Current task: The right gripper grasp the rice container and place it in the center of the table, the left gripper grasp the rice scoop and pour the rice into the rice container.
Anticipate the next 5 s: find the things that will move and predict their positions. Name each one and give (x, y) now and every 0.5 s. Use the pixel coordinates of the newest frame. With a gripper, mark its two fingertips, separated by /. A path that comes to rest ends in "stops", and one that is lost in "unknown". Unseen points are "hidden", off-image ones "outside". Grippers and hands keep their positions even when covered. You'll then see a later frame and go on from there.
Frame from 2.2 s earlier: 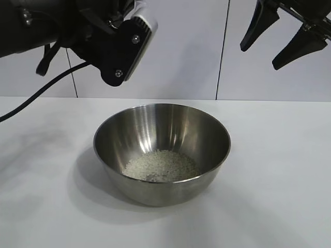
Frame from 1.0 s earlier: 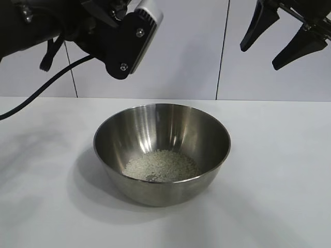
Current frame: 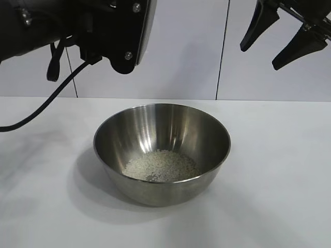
clear plastic rice scoop: hidden hidden hidden (100, 34) (60, 36) (23, 68) (28, 104) (30, 128) (16, 136) (22, 142) (22, 154)
robot's left gripper: outside outside (116, 11)/(116, 11) (84, 6)/(84, 6) (47, 19)/(47, 19) (3, 66)/(4, 66) (11, 103)/(11, 103) (19, 131)/(19, 131) (1, 134)/(1, 134) (10, 139)/(11, 139) (10, 152)/(10, 152)

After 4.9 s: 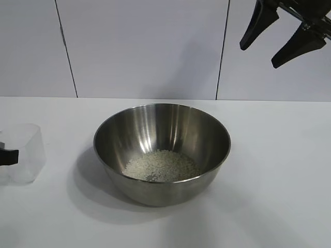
clear plastic rice scoop: (21, 153) (27, 156) (29, 154) (23, 155) (19, 155) stops
robot's left gripper: (10, 153)/(10, 153) (9, 152)/(18, 153) outside/(13, 161) outside outside outside outside (92, 45)/(99, 32) (103, 16)/(107, 5) (121, 0)/outside (134, 40)/(139, 31)

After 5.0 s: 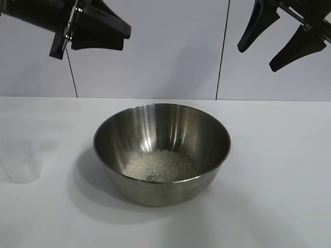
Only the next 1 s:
robot's left gripper: (134, 45)/(138, 37) (131, 62)/(135, 54) (131, 62)/(135, 54)

